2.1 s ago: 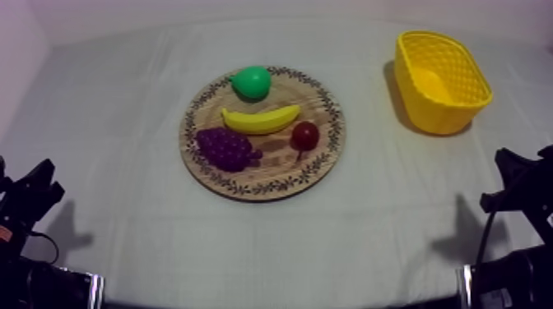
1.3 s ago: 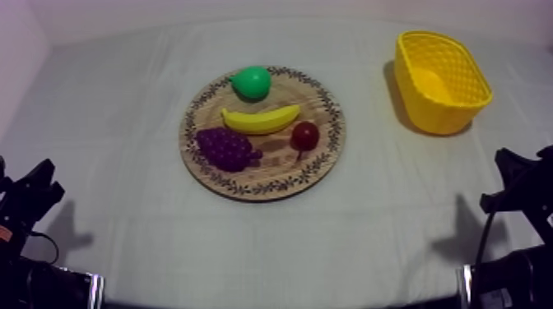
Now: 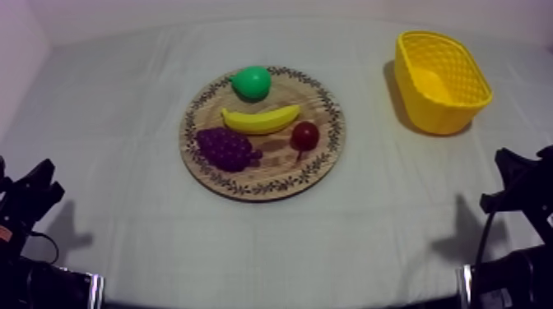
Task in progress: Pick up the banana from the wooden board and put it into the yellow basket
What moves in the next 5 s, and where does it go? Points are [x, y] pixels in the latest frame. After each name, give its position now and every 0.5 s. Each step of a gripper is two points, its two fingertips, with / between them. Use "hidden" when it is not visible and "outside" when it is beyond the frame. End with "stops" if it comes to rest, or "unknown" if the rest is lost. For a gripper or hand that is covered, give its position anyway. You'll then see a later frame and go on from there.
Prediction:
robot's right gripper: [500, 154]/[500, 154] [500, 154]/[500, 154] [498, 154]/[499, 154] [517, 107]/[517, 107] [520, 21]/[520, 21] outside outside outside outside outside outside

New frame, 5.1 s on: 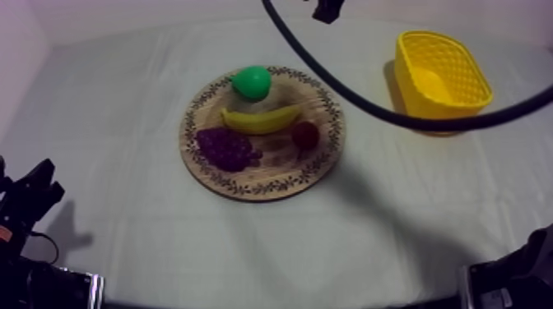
yellow banana: [261, 120] [261, 120] [261, 120] [261, 120] [261, 120] [261, 120] [261, 119] [263, 117] [287, 77] [336, 7] hidden
robot's right gripper: outside [291, 12]/[291, 11] [285, 10]/[286, 3] [279, 35]/[284, 1] [264, 88]/[266, 55] [267, 120]/[267, 91] [268, 136]/[267, 108] [263, 128]/[263, 112] [283, 94]/[283, 78] outside outside

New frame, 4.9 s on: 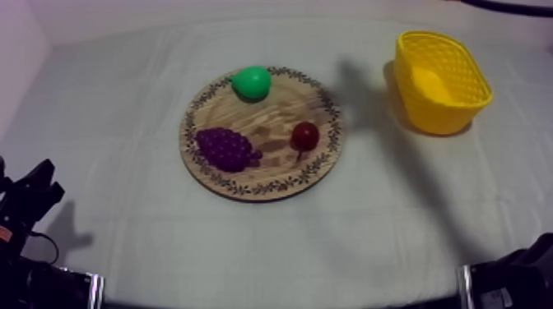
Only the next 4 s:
robot's right gripper: outside outside [451, 45]/[465, 44] [434, 70]/[454, 69] [445, 48]/[460, 46] [484, 23]/[485, 23] [510, 92]/[510, 92] [499, 153]/[499, 153] [497, 158]/[498, 158]

